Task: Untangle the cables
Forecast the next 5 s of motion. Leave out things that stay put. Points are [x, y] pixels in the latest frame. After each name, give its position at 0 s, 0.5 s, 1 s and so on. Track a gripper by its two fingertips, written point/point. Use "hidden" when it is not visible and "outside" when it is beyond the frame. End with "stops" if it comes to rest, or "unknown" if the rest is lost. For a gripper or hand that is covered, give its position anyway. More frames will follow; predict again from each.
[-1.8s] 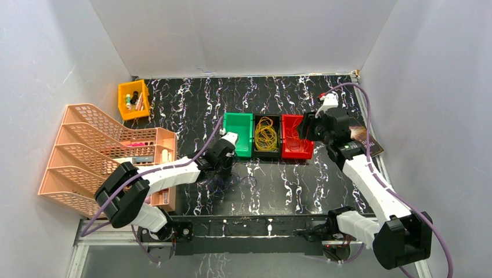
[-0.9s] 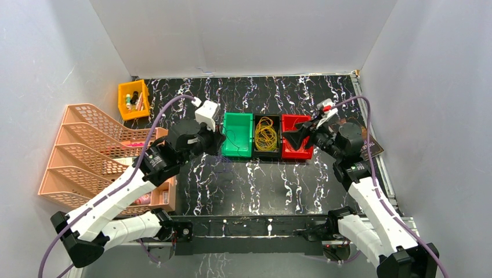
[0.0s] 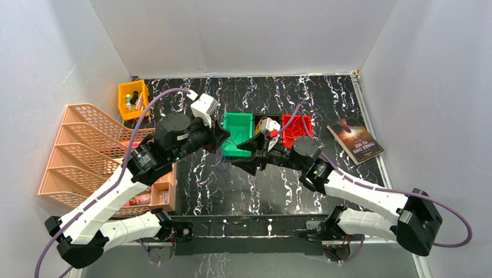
thin purple cable: [223, 163] [225, 164] [227, 164] [228, 166] [230, 170] [230, 173] stops
thin black cable: [231, 147] [231, 147] [233, 146] [235, 145] [237, 142] [235, 140] [234, 139] [233, 137] stops
robot's left gripper: [230, 132]/[230, 132] [233, 133]/[233, 133] [236, 134]/[236, 134] [235, 124]/[235, 124] [232, 117]/[232, 117] [223, 96]/[223, 96] [219, 92]/[219, 92] [213, 98]/[213, 98] [209, 103]/[209, 103] stops
robot's right gripper: [232, 161]/[237, 145] [223, 151]/[229, 134] [219, 139]/[222, 133] [228, 147]/[229, 146] [246, 168]/[248, 166] [262, 180]/[263, 179] [262, 175]/[267, 172] [246, 159]/[256, 158] [235, 157]/[245, 158] [235, 157]/[236, 157] [236, 156]/[236, 156]

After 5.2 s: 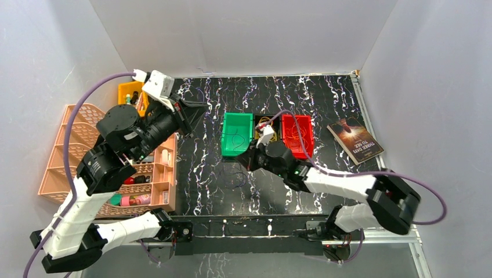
thin purple cable: [233, 174] [249, 186] [258, 190] stops
thin black cable: [231, 134] [231, 128] [233, 128] [234, 130] [235, 132] [236, 133] [237, 130] [237, 132] [236, 136] [236, 140] [238, 142]
robot's left gripper: [208, 104]/[208, 104] [216, 105]/[216, 105] [224, 105]/[224, 105] [240, 108]/[240, 108] [242, 98]/[242, 98] [240, 84]/[240, 84] [240, 77]/[240, 77] [240, 90]/[240, 90] [234, 97]/[234, 97] [230, 106]/[230, 106] [246, 117]/[246, 117]
robot's right gripper: [237, 157]/[237, 157] [263, 176]/[263, 176] [272, 172]/[281, 170] [274, 168]/[283, 165] stops

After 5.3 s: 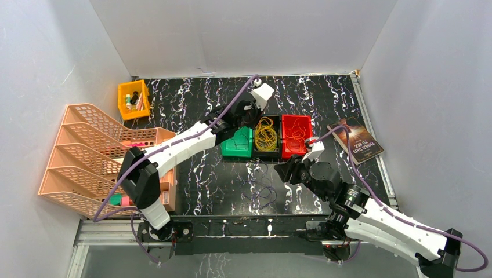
robot's left gripper: [257, 113]/[257, 113] [243, 121]/[243, 121] [243, 131]/[243, 131] [241, 135]/[241, 135] [238, 128]/[245, 132] [235, 119]/[246, 124] [241, 117]/[252, 122] [241, 115]/[255, 117] [246, 115]/[257, 115] [249, 116]/[257, 116] [251, 114]/[253, 114]
robot's right gripper: [275, 166]/[284, 164] [275, 166]/[284, 164] [275, 166]/[284, 164] [275, 166]/[284, 164] [275, 166]/[285, 164] [275, 166]/[286, 165] [275, 167]/[286, 165] [277, 166]/[288, 165] [279, 167]/[290, 166] [282, 167]/[293, 166] [284, 168]/[295, 167]

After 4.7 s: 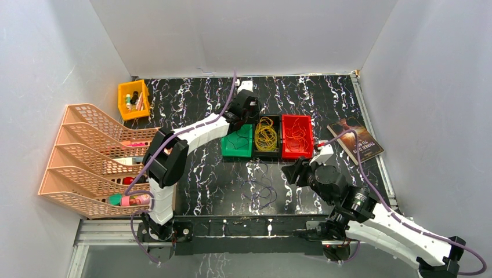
robot's left gripper: [249, 116]/[257, 116] [251, 114]/[253, 114] [247, 117]/[247, 117] [241, 129]/[241, 129] [245, 132]/[245, 132] [244, 132]/[245, 132] [243, 130]/[248, 131] [240, 126]/[248, 127] [237, 118]/[246, 120] [225, 122]/[239, 126] [219, 135]/[235, 139]
robot's right gripper: [283, 167]/[293, 166] [284, 168]/[295, 167] [284, 168]/[295, 167] [283, 168]/[294, 167] [283, 168]/[294, 167] [284, 168]/[295, 167] [284, 168]/[295, 167] [283, 168]/[294, 167] [281, 168]/[292, 167] [274, 173]/[287, 171] [265, 186]/[275, 183]

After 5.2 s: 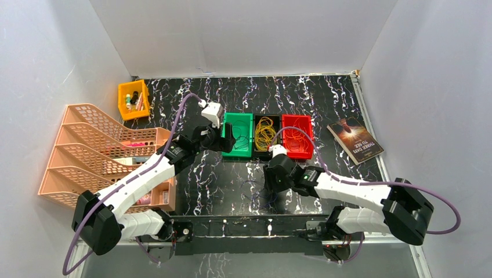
thin purple cable: [258, 190] [258, 190] [258, 189] [258, 181] [270, 164] [274, 157] [275, 156] [275, 150] [271, 135] [269, 130] [258, 122]
robot's left gripper: [218, 135]/[235, 140] [217, 135]/[234, 139] [214, 129]/[232, 135] [220, 131]/[236, 140] [234, 136]/[247, 145] [247, 153]/[260, 164] [253, 169]/[266, 179] [262, 169]/[267, 172] [258, 164]/[258, 164] [235, 130]/[235, 130] [241, 127]/[241, 127]
robot's right gripper: [265, 186]/[274, 183] [267, 184]/[269, 184] [263, 169]/[263, 169] [262, 139]/[262, 139] [273, 121]/[273, 121] [288, 106]/[288, 106] [292, 107]/[292, 107] [292, 108]/[292, 108] [299, 108]/[299, 108] [299, 110]/[299, 110] [298, 113]/[298, 113]

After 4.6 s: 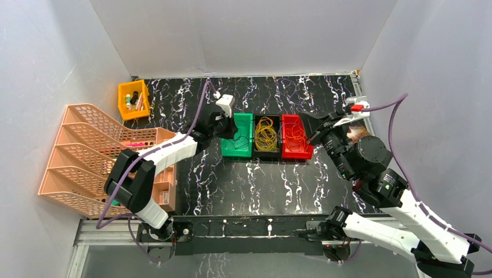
thin purple cable: [269, 129] [256, 121] [240, 93] [229, 72] [213, 63] [200, 57] [197, 58] [226, 110] [237, 133] [237, 136] [238, 137]
robot's left gripper: [238, 129]/[238, 129] [234, 123]/[234, 123] [229, 127]/[234, 128] [224, 124]/[231, 124] [211, 129]/[219, 129] [205, 132]/[214, 132] [204, 133]/[213, 133] [204, 134]/[213, 134] [208, 135]/[218, 136] [222, 132]/[233, 133] [230, 131]/[241, 130]
robot's right gripper: [300, 112]/[300, 112] [289, 115]/[289, 115] [256, 99]/[256, 99] [244, 81]/[244, 81] [227, 69]/[227, 69] [214, 67]/[214, 67] [212, 65]/[212, 65] [233, 94]/[233, 94] [244, 95]/[244, 95] [252, 96]/[252, 96] [259, 99]/[259, 99]

